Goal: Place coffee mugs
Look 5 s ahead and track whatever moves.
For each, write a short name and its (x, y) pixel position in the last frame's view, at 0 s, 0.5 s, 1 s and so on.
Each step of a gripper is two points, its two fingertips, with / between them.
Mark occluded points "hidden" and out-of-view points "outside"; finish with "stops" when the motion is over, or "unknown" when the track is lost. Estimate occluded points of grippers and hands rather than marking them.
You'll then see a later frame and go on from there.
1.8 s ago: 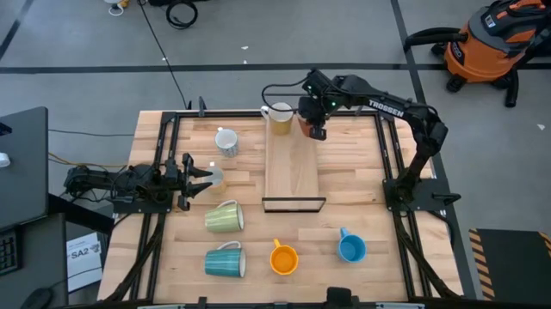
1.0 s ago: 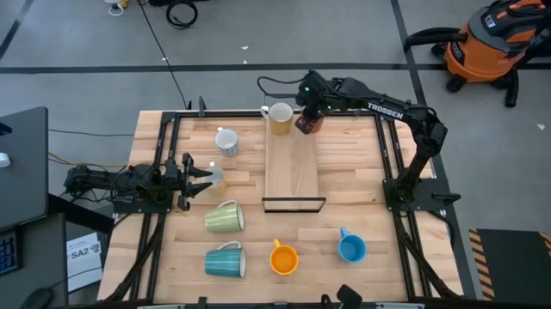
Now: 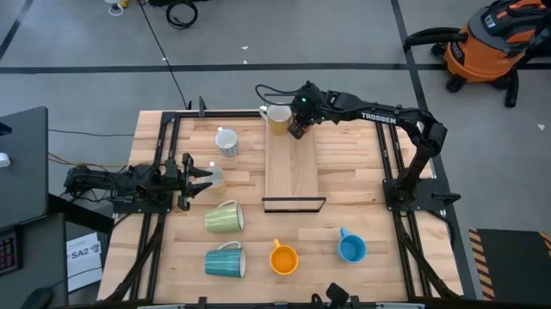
robot's left gripper: (213, 174)/(213, 183) (213, 174)/(213, 183) (213, 174)/(213, 183) (213, 174)/(213, 183) (213, 174)/(212, 183) (202, 160)/(202, 169) (200, 141)/(202, 148) (217, 131)/(221, 139) (237, 131)/(241, 137) (235, 144)/(240, 150) (235, 147)/(240, 152)
robot's right gripper: (296, 118)/(296, 117) (294, 117)/(295, 116) (292, 118)/(295, 114) (290, 118)/(296, 112) (293, 112)/(299, 106) (308, 105)/(314, 98) (310, 111)/(315, 104) (308, 115)/(312, 107) stops

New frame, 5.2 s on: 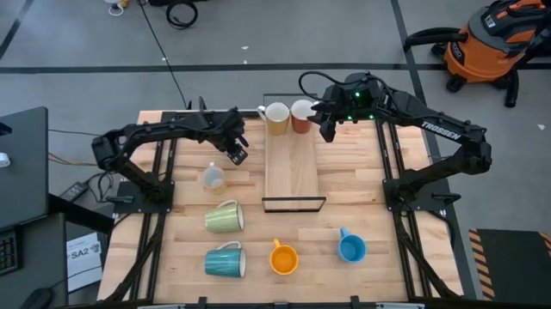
blue and white patterned mug: (226, 142) (226, 142) (226, 142) (226, 142) (227, 142) (230, 140) (243, 139) (257, 139) (268, 139) (271, 141) (274, 142)
robot's left gripper: (235, 148)/(240, 153) (240, 144)/(245, 149) (232, 139)/(237, 144) (229, 145)/(233, 149) (234, 144)/(235, 145) (238, 141)/(238, 142) (247, 137)/(247, 137) (260, 133)/(260, 133) (271, 140)/(272, 140) (275, 138)/(276, 138) (275, 138)/(276, 139)

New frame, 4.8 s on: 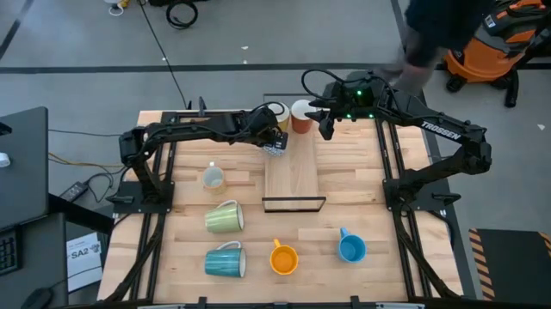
robot's left gripper: (275, 138)/(276, 139) (275, 138)/(277, 138) (278, 136)/(282, 137) (277, 131)/(281, 132) (272, 123)/(276, 126) (250, 131)/(252, 135) (207, 147)/(210, 151) (200, 165)/(203, 168) (204, 170)/(207, 173) (206, 174)/(208, 175) (219, 164)/(220, 164)
robot's right gripper: (305, 114)/(308, 106) (305, 114)/(308, 106) (305, 114)/(308, 106) (306, 117)/(310, 108) (308, 124)/(311, 115) (303, 138)/(304, 128) stops

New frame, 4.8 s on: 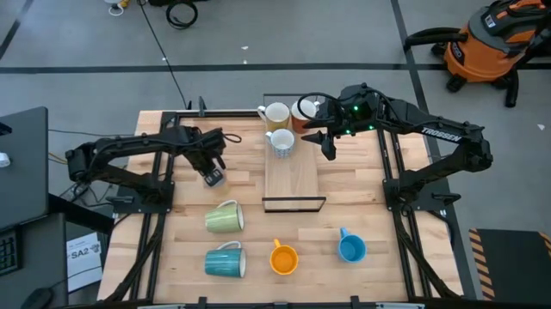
yellow and white patterned mug: (215, 179) (234, 165) (252, 152) (256, 161) (259, 167) (260, 167) (260, 168) (261, 167) (263, 166) (264, 162) (284, 154)
robot's left gripper: (212, 171)/(212, 172) (231, 147)/(231, 148) (246, 139)/(246, 140) (254, 153)/(253, 154) (258, 155)/(257, 156) (258, 155)/(258, 156) (258, 155)/(258, 156) (258, 154)/(258, 156) (260, 151)/(259, 156) (260, 146)/(260, 154) (249, 133)/(250, 141)
robot's right gripper: (301, 138)/(302, 129) (299, 135)/(301, 126) (273, 134)/(273, 124) (264, 152)/(260, 144) (266, 159)/(262, 152) (264, 164)/(261, 155) (264, 163)/(262, 158) (264, 162)/(263, 159) (265, 159)/(264, 156) (267, 155)/(267, 152) (284, 142)/(283, 139)

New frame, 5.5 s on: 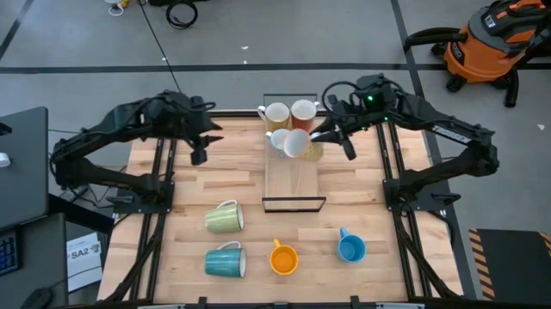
yellow and white patterned mug: (303, 145) (311, 142) (317, 140) (316, 141) (313, 141) (307, 141) (304, 138) stops
robot's left gripper: (223, 129)/(224, 138) (219, 134)/(220, 142) (236, 147)/(236, 154) stops
robot's right gripper: (311, 139)/(310, 136) (327, 140)/(326, 136) (328, 137)/(328, 133) (327, 137)/(327, 133) (324, 139)/(324, 136) (317, 138)/(318, 135) stops

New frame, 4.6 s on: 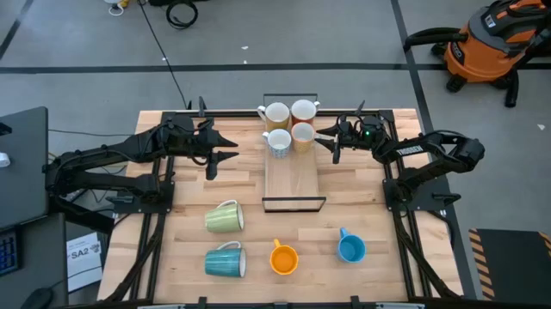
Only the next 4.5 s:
robot's left gripper: (238, 146)/(239, 153) (238, 146)/(239, 153) (238, 146)/(239, 153) (238, 146)/(239, 153) (241, 151)/(242, 157) (242, 172)/(242, 178) (264, 193)/(265, 200) (277, 231)/(280, 238) (273, 247)/(278, 252) (274, 245)/(279, 250)
robot's right gripper: (315, 138)/(316, 132) (315, 137)/(317, 131) (326, 126)/(327, 119) (341, 128)/(340, 121) (335, 134)/(333, 126) (318, 136)/(317, 127) (313, 141)/(312, 132) stops

